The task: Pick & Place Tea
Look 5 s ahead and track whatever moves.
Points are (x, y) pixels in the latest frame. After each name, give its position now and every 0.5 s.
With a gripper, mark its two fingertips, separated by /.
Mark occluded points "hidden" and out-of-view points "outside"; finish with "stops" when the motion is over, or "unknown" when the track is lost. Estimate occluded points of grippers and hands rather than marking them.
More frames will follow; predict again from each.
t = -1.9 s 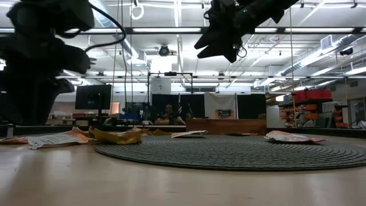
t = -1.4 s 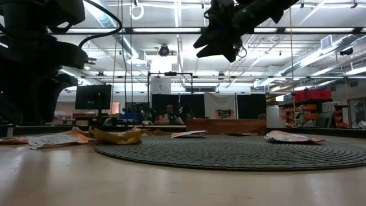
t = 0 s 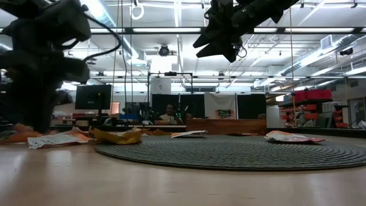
orange tea packet 1: (20, 134) (84, 77) (144, 22) (151, 9) (149, 2) (148, 1) (147, 0) (147, 0) (149, 0) (155, 1) (175, 25)
robot's left gripper: (44, 132)/(44, 132) (101, 77)/(101, 77) (144, 20)/(144, 20) (149, 7)/(149, 7) (147, 3)/(147, 3) outside outside outside outside outside outside
robot's right gripper: (194, 48)/(197, 56) (192, 42)/(194, 51) (180, 18)/(182, 29) (176, 13)/(179, 26) outside/(178, 11) outside/(172, 9) outside/(159, 3) outside/(160, 5) outside (161, 1)/(162, 1) (183, 20)/(183, 20)

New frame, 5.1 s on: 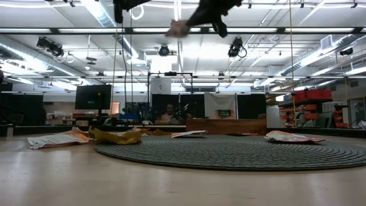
orange tea packet 1: (178, 29) (185, 29) (192, 31) (192, 27) (192, 22) hidden hidden hidden hidden hidden (225, 108)
robot's left gripper: outside (172, 10)/outside (189, 25)/(190, 14) (192, 21)/(192, 17) (190, 20)/(190, 20) outside outside outside outside outside outside
robot's right gripper: (187, 26)/(187, 26) (195, 25)/(195, 25) (199, 27)/(199, 27) (200, 28)/(200, 28) (209, 10)/(209, 17) outside outside outside (231, 38)/(231, 38) (228, 84)/(228, 84) (225, 104)/(225, 104)

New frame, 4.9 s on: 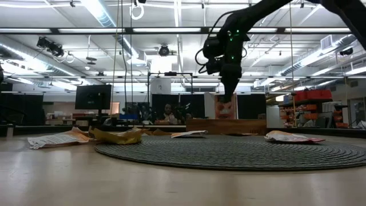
orange tea packet 1: (225, 106) (224, 112) (224, 117) (224, 120) stops
orange tea packet 2: (242, 134) (242, 134) (242, 134) (242, 134) (242, 134) (242, 134) (242, 134) (244, 130) (223, 82) (205, 38) (201, 24)
robot's left gripper: outside outside outside outside outside outside outside outside outside outside (194, 21)/(202, 8)
robot's right gripper: (226, 101)/(226, 101) (225, 110)/(225, 110) (225, 110)/(225, 110) (228, 110)/(227, 109) (230, 90)/(234, 91) (245, 124)/(253, 125) (246, 135)/(256, 135) (253, 139)/(255, 139) (237, 98)/(237, 98) (203, 35)/(203, 35) (201, 32)/(201, 32)

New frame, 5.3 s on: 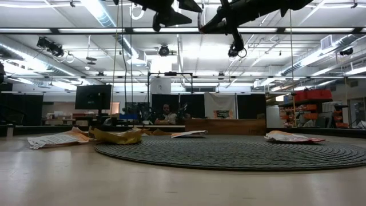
orange tea packet 2: (201, 23) (201, 20) (200, 19) (200, 19) (200, 19) (200, 22) (201, 26) (201, 28) (201, 28) (204, 29) (214, 59)
robot's left gripper: (192, 21)/(200, 11) (189, 21)/(198, 11) (198, 19)/(208, 10) (197, 16)/(204, 12) (198, 16)/(199, 16) (196, 23)/(196, 23) (198, 25)/(198, 25) (196, 28)/(196, 28) (197, 27)/(197, 26) (197, 27)/(198, 26) (190, 39)/(192, 35)
robot's right gripper: (201, 31)/(201, 31) (200, 25)/(200, 25) (199, 22)/(199, 22) (200, 23)/(200, 23) (200, 23)/(200, 23) (204, 9)/(208, 24) outside/(213, 7) (203, 8)/(201, 19) (203, 16)/(202, 22) (203, 24)/(203, 24) (215, 51)/(215, 51)

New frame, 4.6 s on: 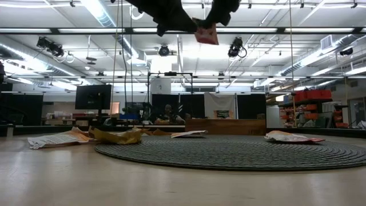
orange tea packet 2: (206, 31) (216, 66) (219, 93) (223, 115) (224, 120) stops
yellow-orange tea packet: (130, 133) (130, 133) (130, 133) (130, 133) (130, 133) (130, 133) (130, 133) (132, 133) (131, 132) (151, 87) (162, 56)
robot's left gripper: (195, 30)/(196, 28) (190, 39)/(192, 35) (195, 31)/(197, 26) (195, 29)/(198, 24) (181, 50)/(185, 44) (130, 106)/(143, 100) (115, 126)/(126, 122) (116, 136)/(127, 135) (120, 137)/(122, 137) (144, 95)/(144, 95) (162, 52)/(162, 52)
robot's right gripper: (205, 28)/(205, 28) (216, 61)/(216, 61) (223, 94)/(223, 94) (223, 111)/(223, 111) (223, 103)/(224, 102) (222, 63)/(225, 66) (216, 54)/(218, 59) (213, 51)/(216, 56) (213, 50)/(215, 56) (208, 37)/(210, 46) (181, 31)/(185, 42)

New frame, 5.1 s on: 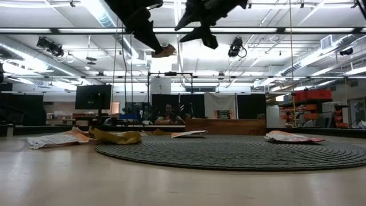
yellow-orange tea packet: (164, 51) (163, 50) (165, 48) (166, 44) (163, 18) (158, 6) (158, 4) (156, 10) (156, 11) (161, 12) (165, 17)
robot's left gripper: (161, 52)/(161, 52) (161, 50)/(161, 50) (164, 47)/(164, 47) (162, 38)/(163, 38) (153, 20)/(158, 11) (155, 17)/(160, 6) (158, 11)/(158, 9) (155, 17)/(155, 16) (155, 18)/(155, 17) (162, 20)/(162, 19) (165, 26)/(165, 25)
robot's right gripper: (175, 31)/(180, 42) (166, 38)/(172, 49) (167, 39)/(171, 47) (173, 47)/(173, 47) (166, 14)/(166, 14) outside outside outside outside outside/(166, 7) (166, 5)/(167, 13)

